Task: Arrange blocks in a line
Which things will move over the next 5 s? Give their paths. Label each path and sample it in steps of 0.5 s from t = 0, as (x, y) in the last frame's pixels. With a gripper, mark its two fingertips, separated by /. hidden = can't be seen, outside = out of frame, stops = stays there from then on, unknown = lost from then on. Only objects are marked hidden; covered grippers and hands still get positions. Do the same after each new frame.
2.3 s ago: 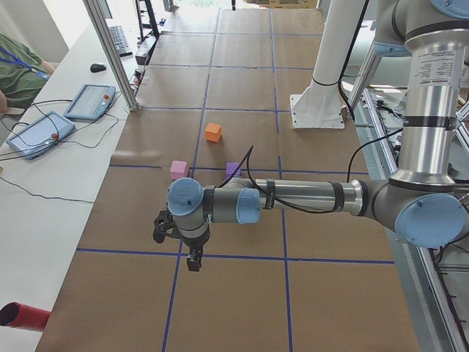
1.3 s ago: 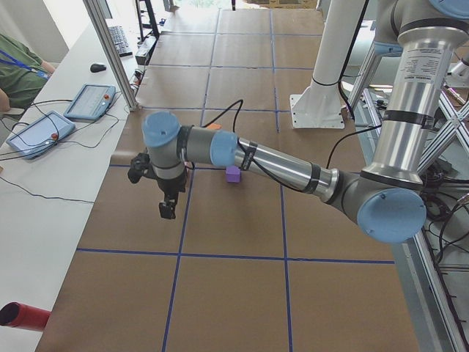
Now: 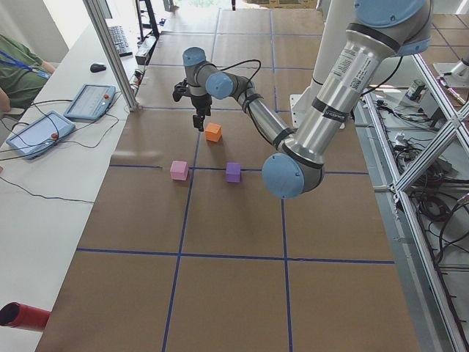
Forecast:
orange block: (213, 132) (213, 132) (213, 132) (213, 132) (213, 132) (213, 133) (213, 131) (211, 130) (206, 138) (204, 147) (203, 156)
robot's left gripper: (201, 131)/(208, 116) (208, 129)/(213, 116) (211, 132)/(215, 119) (213, 134)/(217, 121) (213, 136)/(216, 123) (213, 138)/(216, 125) (212, 138)/(215, 128) (211, 130)/(213, 122) (208, 133)/(209, 125) (203, 154)/(204, 146) (201, 165)/(202, 157)

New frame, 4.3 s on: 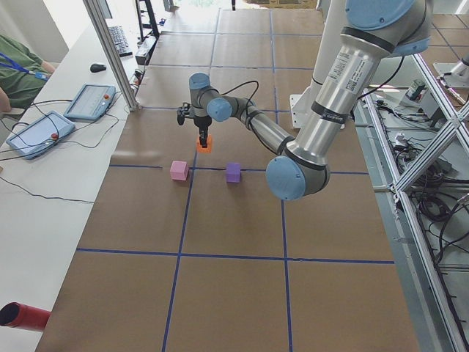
orange block: (204, 144) (203, 153) (203, 162) (204, 167) (207, 169) (208, 169) (208, 171) (208, 172) hidden hidden hidden
robot's left gripper: (204, 146)/(205, 138) (202, 162)/(203, 154) (202, 169)/(203, 162) (206, 174)/(207, 166) (207, 174)/(208, 166) (208, 174)/(209, 165) (207, 175)/(208, 161) (202, 167)/(204, 151) (180, 156)/(186, 139) (151, 196)/(165, 177) (167, 261)/(180, 236)

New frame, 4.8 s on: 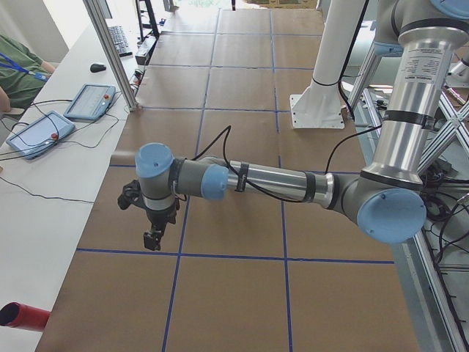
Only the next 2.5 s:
robot's left gripper: (158, 249)/(173, 225) (178, 272)/(190, 245) (189, 276)/(198, 249) (194, 268)/(202, 240) stops

